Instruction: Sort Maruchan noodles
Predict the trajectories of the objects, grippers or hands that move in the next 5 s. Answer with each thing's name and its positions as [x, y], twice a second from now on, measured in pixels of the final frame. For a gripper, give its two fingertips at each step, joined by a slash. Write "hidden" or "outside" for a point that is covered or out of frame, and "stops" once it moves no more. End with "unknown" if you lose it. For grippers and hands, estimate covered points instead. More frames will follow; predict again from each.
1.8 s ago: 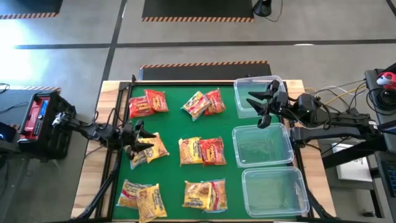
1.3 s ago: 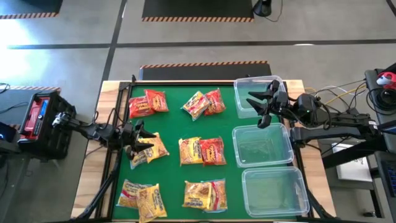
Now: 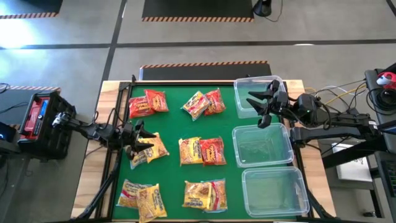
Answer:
robot's left gripper: [157, 138]/[155, 145] [157, 138]/[155, 145] [157, 138]/[155, 145] [157, 138]/[155, 146] [157, 138]/[155, 145] [157, 138]/[155, 145] [157, 133]/[156, 140] [152, 119]/[152, 124] [157, 124]/[156, 126] [159, 124]/[158, 125] [165, 123]/[164, 125]
robot's right gripper: [246, 98]/[247, 93] [242, 94]/[243, 89] [229, 97]/[231, 92] [222, 103]/[222, 100] [215, 116]/[215, 114] [206, 123]/[206, 119] [199, 127]/[201, 124] [191, 135]/[194, 133] [201, 142]/[204, 139] [206, 146]/[208, 143] [207, 149]/[207, 144]

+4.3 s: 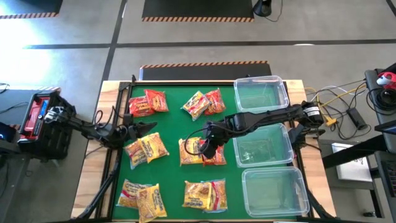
red ramen packet: [213, 151] [213, 151] [213, 152] [213, 152] [210, 147] [208, 138] stops
yellow ramen packet: [191, 151] [191, 151] [191, 151] [190, 151] [186, 149] [180, 146] stops
robot's left gripper: [158, 124]/[157, 125] [162, 125]/[160, 125] [171, 123]/[171, 126] [173, 123]/[174, 126] [172, 121]/[174, 125] [177, 133]/[181, 135] [188, 143]/[193, 144] [188, 134]/[192, 135] [181, 125]/[186, 126] [184, 125]/[190, 126] [196, 132]/[201, 133]
robot's right gripper: [206, 146]/[208, 143] [206, 147]/[206, 143] [209, 151]/[209, 146] [212, 153]/[212, 147] [210, 146]/[210, 139] [208, 137]/[209, 130] [215, 141]/[215, 134] [221, 140]/[221, 134] [218, 142]/[216, 135] stops

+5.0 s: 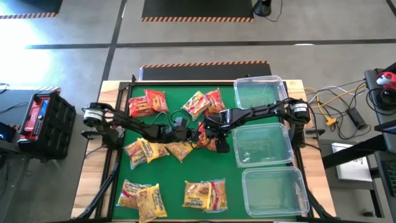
red ramen packet: [209, 137] [210, 137] [210, 137] [209, 136] [208, 137] [208, 137] [208, 135] [210, 126] [213, 111] [215, 97] [218, 83]
robot's left gripper: [196, 132]/[201, 133] [197, 132]/[202, 132] [201, 132]/[206, 132] [201, 133]/[206, 133] [201, 133]/[206, 133] [202, 134]/[206, 134] [204, 133]/[206, 133] [208, 122]/[209, 122] [214, 106]/[215, 106] [215, 93]/[216, 93] [212, 81]/[213, 81]
robot's right gripper: [217, 144]/[216, 137] [218, 144]/[217, 138] [216, 144]/[215, 138] [216, 144]/[215, 138] [215, 144]/[214, 138] [214, 144]/[213, 137] [217, 140]/[216, 134] [220, 123]/[222, 116] [229, 111]/[233, 105] [230, 96]/[234, 91] [229, 85]/[233, 83]

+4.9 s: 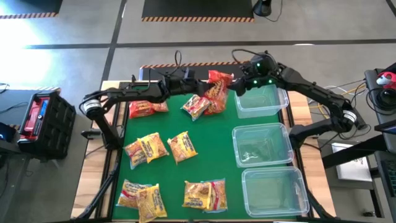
red ramen packet: [218, 85] [216, 75] [215, 65] [214, 59] [215, 59] [216, 60] [217, 62] [218, 63] [219, 64] [221, 65] [223, 65]
robot's left gripper: [214, 83]/[215, 84] [211, 75]/[211, 75] [209, 60]/[209, 60] [210, 57]/[210, 57] [210, 58]/[210, 58] [211, 56]/[211, 57] [213, 59]/[213, 60] stops
robot's right gripper: [228, 87]/[232, 84] [227, 79]/[230, 78] [227, 69]/[229, 67] [228, 65]/[230, 64] [229, 64]/[230, 63] [230, 65]/[231, 63] [229, 64]/[231, 62] [226, 63]/[228, 61] [226, 63]/[227, 62] [226, 63]/[227, 63] [229, 65]/[229, 64]

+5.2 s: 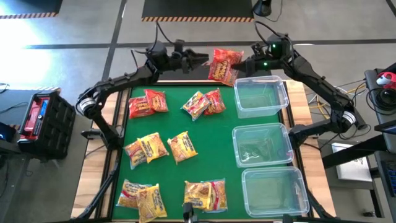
red ramen packet: [225, 67] [242, 78] [256, 88] [261, 91] [266, 95] [268, 97] [267, 98] [271, 96] stops
robot's right gripper: [233, 66]/[233, 66] [249, 77]/[251, 77] [263, 83]/[265, 83] [267, 85]/[269, 85] [267, 90]/[268, 89] [268, 95]/[270, 94] [267, 97]/[269, 96] [271, 94]/[273, 93] [271, 94]/[273, 93] [271, 92]/[275, 90] [271, 88]/[275, 86]

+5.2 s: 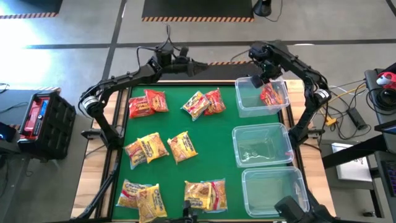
robot's left gripper: [207, 66]/[209, 67] [196, 89]/[201, 91] [190, 103]/[195, 105] [188, 98]/[194, 99] [186, 104]/[192, 105] [188, 104]/[194, 103] [185, 106]/[191, 105] [186, 109]/[192, 108] [187, 111]/[193, 111] stops
robot's right gripper: [269, 83]/[273, 80] [233, 79]/[236, 77] [214, 92]/[216, 90] [208, 101]/[210, 100] [209, 103]/[211, 102] [212, 97]/[214, 96] [211, 101]/[214, 99] [206, 101]/[210, 99] [207, 105]/[212, 102] stops

